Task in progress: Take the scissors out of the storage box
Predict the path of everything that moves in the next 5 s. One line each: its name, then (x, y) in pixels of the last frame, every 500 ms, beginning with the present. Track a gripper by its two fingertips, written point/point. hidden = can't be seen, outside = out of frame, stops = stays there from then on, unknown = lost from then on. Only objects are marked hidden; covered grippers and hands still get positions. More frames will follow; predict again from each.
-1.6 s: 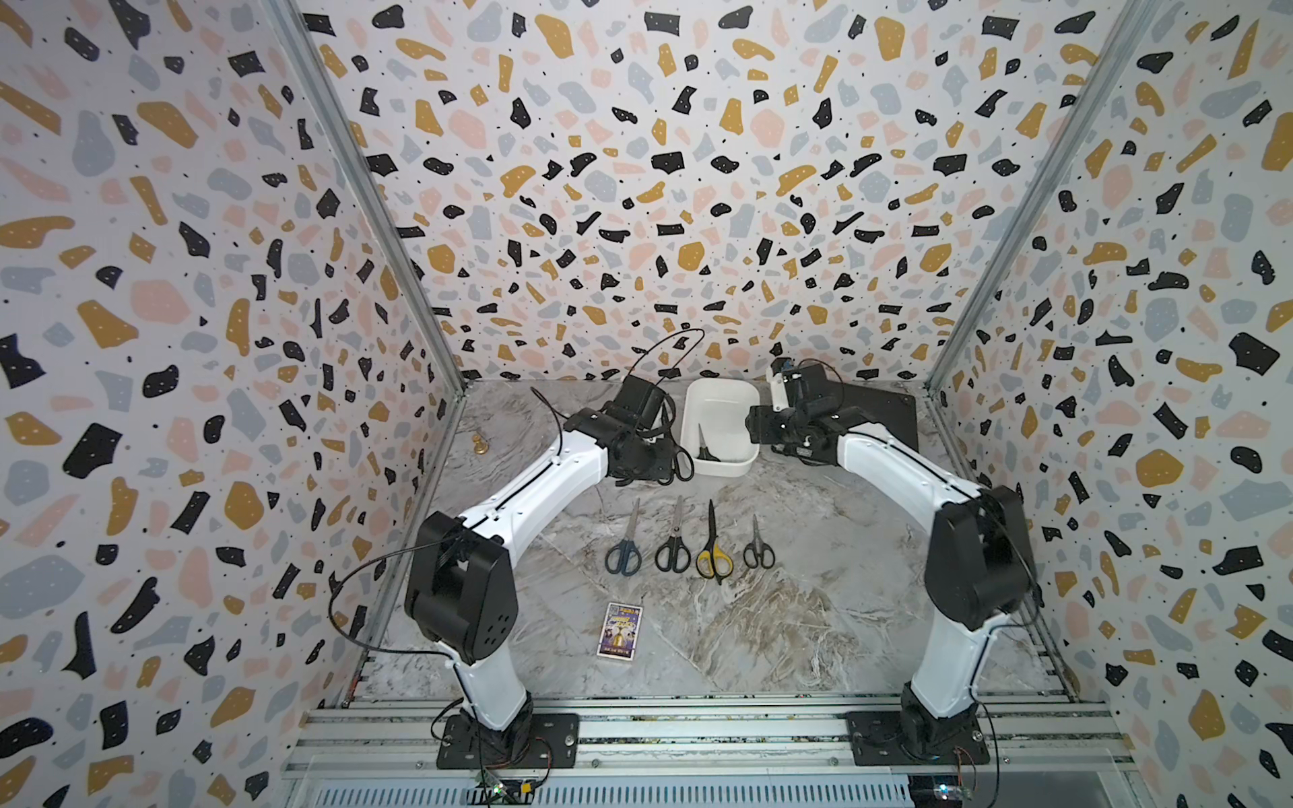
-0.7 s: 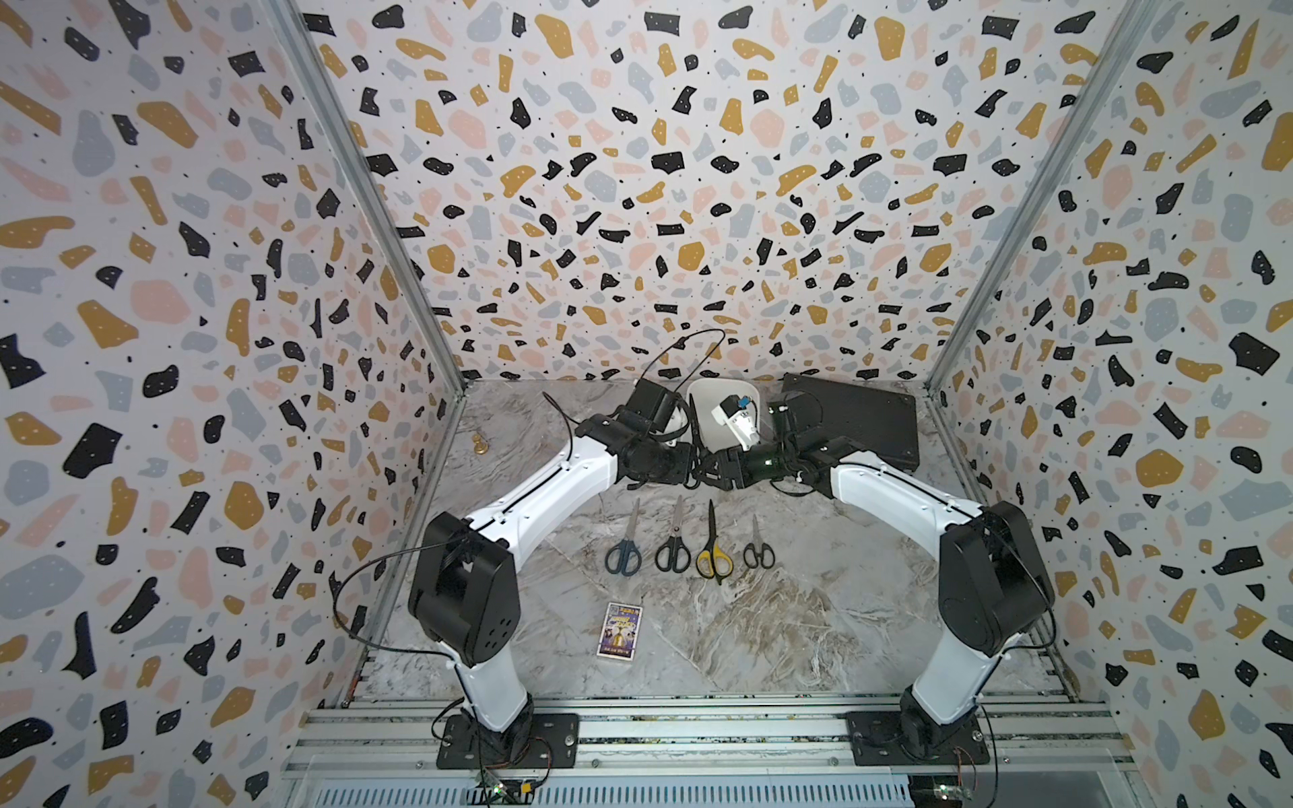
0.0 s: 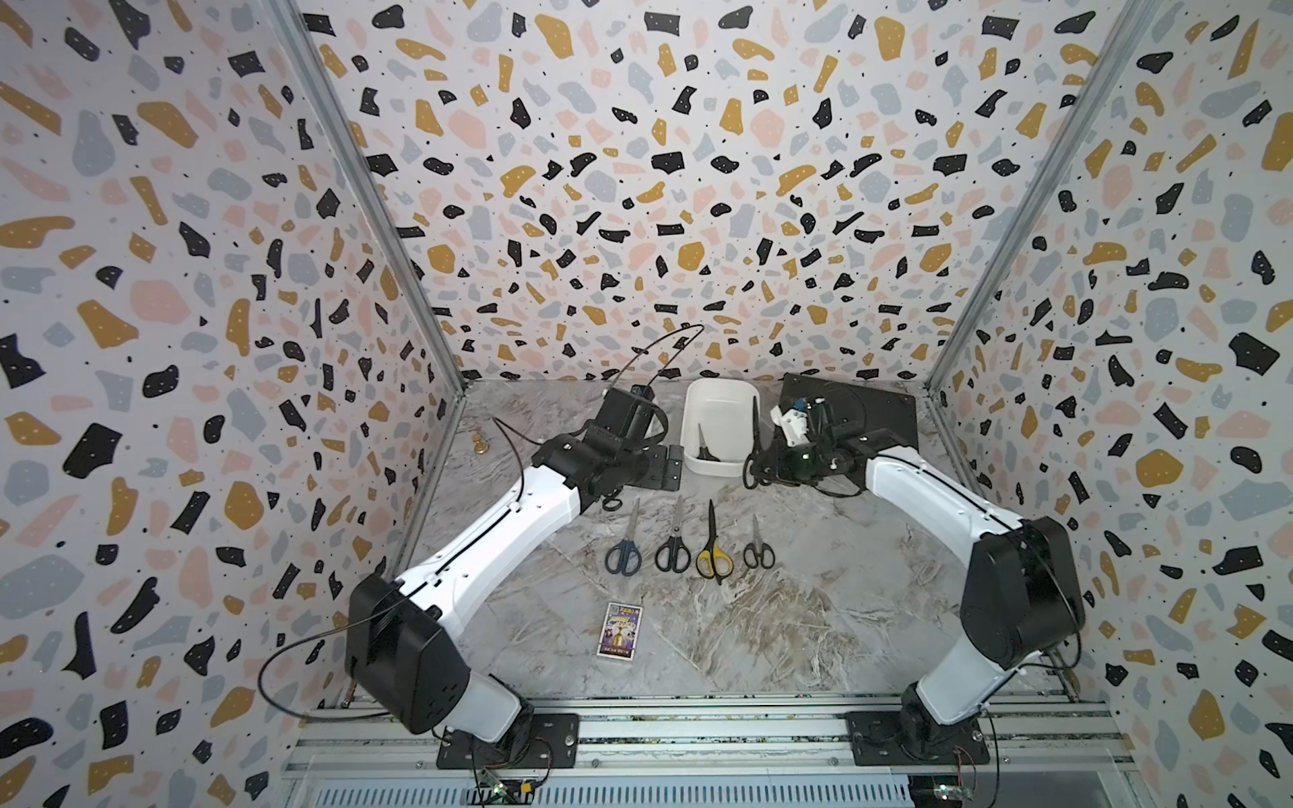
large black scissors: (760, 450) (781, 506) (792, 538) stops
white storage box: (719, 424) (719, 424) (719, 424) (719, 424) (719, 424) (719, 424) (722, 424) (721, 421) (698, 405) (679, 405) (677, 406)
robot's left gripper: (624, 457)/(677, 464) (592, 461)/(645, 469) (595, 464)/(648, 472) (596, 465)/(648, 471) (621, 459)/(665, 467) (580, 432)/(631, 442) (597, 441)/(628, 447) (660, 440)/(685, 440) (668, 448)/(690, 445) (660, 455)/(679, 453) (657, 454)/(670, 452)
robot's right gripper: (752, 471)/(756, 472) (796, 566)/(800, 567) (789, 552)/(795, 554) (797, 550)/(816, 557) (809, 475)/(834, 480) (752, 438)/(775, 441) (756, 445)/(762, 446) (753, 441)/(756, 441) (729, 430)/(732, 430) (712, 427)/(715, 427) (712, 435)/(715, 436)

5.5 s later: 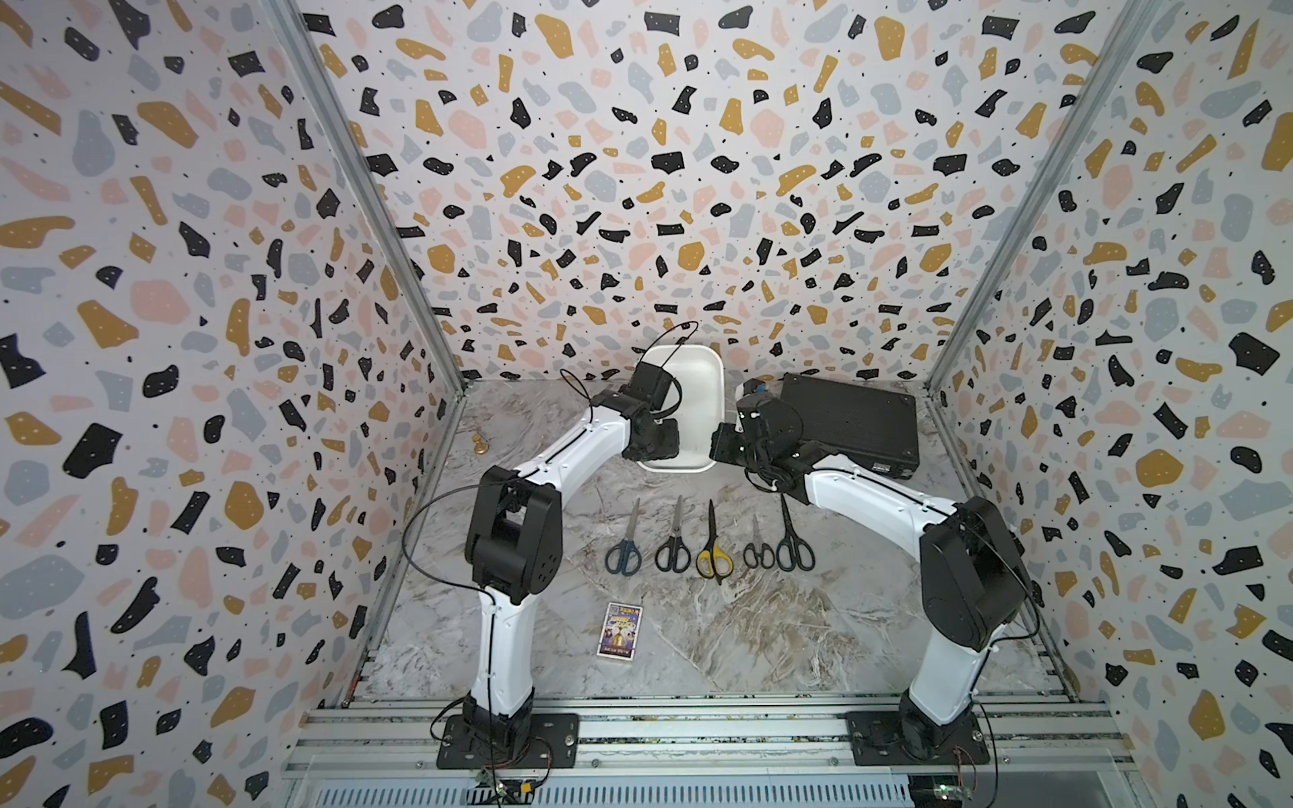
small dark-handled scissors: hidden hidden (667, 420) (663, 434) (659, 450) (668, 449) (677, 448) (679, 448) (689, 451) (725, 463) (839, 511)
white storage box: (683, 406) (684, 404) (685, 402) (699, 411) (717, 422) stops
robot's left gripper: (660, 451)/(666, 450) (663, 447)/(668, 446) (667, 428)/(672, 427) (653, 453)/(658, 452) (654, 460)/(659, 460) (667, 459)/(673, 458) (672, 460)/(677, 460) (673, 461)/(679, 461) (666, 465)/(682, 463) (656, 451)/(681, 449) (631, 462)/(657, 459)
robot's right gripper: (711, 436)/(714, 437) (712, 438)/(715, 438) (712, 426)/(715, 426) (741, 435)/(744, 436) (738, 437)/(760, 439) (704, 447)/(717, 446) (681, 452)/(691, 450) (682, 454)/(684, 454) (682, 459)/(685, 459) (734, 463)/(737, 464) (852, 532)/(856, 533)

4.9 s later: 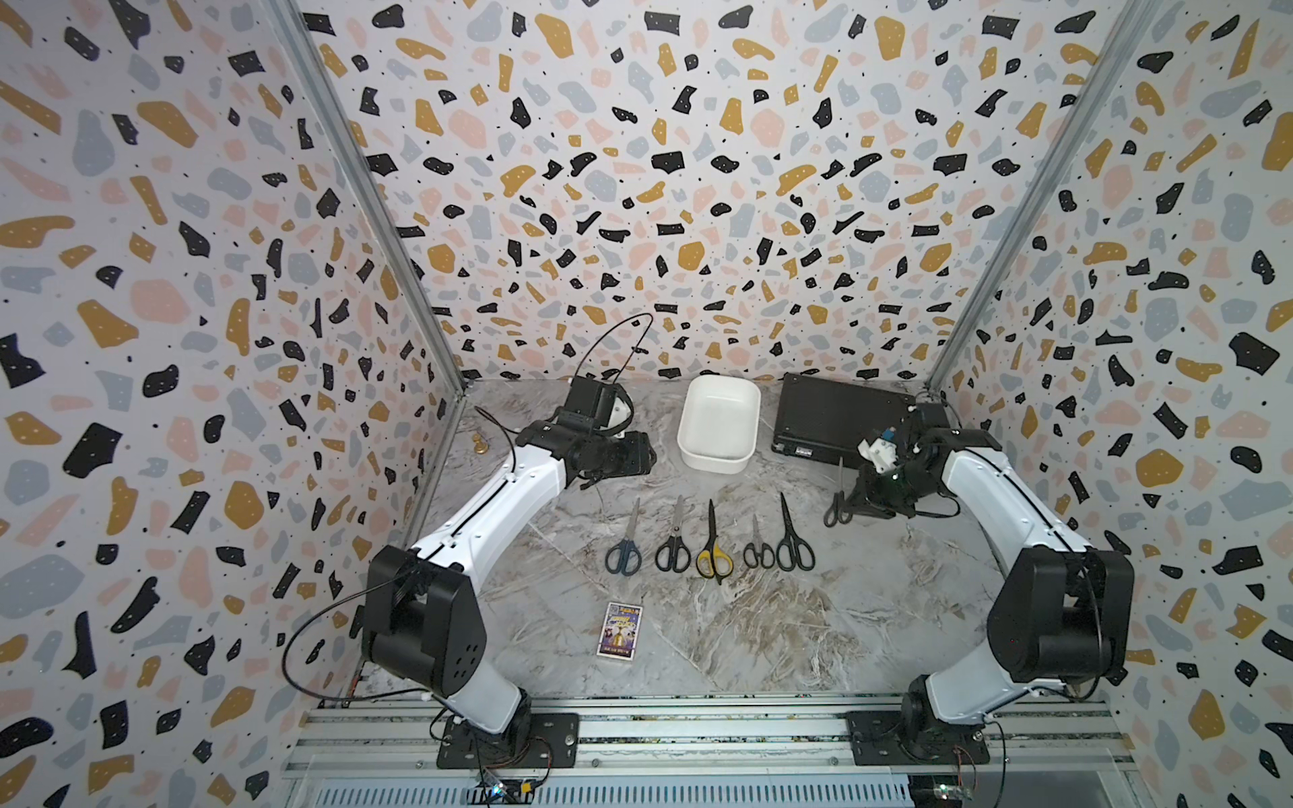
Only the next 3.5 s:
small dark-handled scissors: (838, 503) (843, 541) stops
robot's left gripper: (630, 462)/(656, 459) (634, 464)/(659, 461) (635, 463)/(660, 461) (635, 463)/(660, 461) (597, 458)/(645, 456) (514, 506)/(565, 506) (514, 514)/(564, 512) (525, 502)/(574, 504)
robot's right gripper: (844, 509)/(848, 510) (849, 548)/(853, 550) (840, 550)/(844, 551) (846, 540)/(863, 543) (854, 473)/(905, 482) (875, 509)/(928, 519) (861, 509)/(913, 515) (862, 502)/(914, 507)

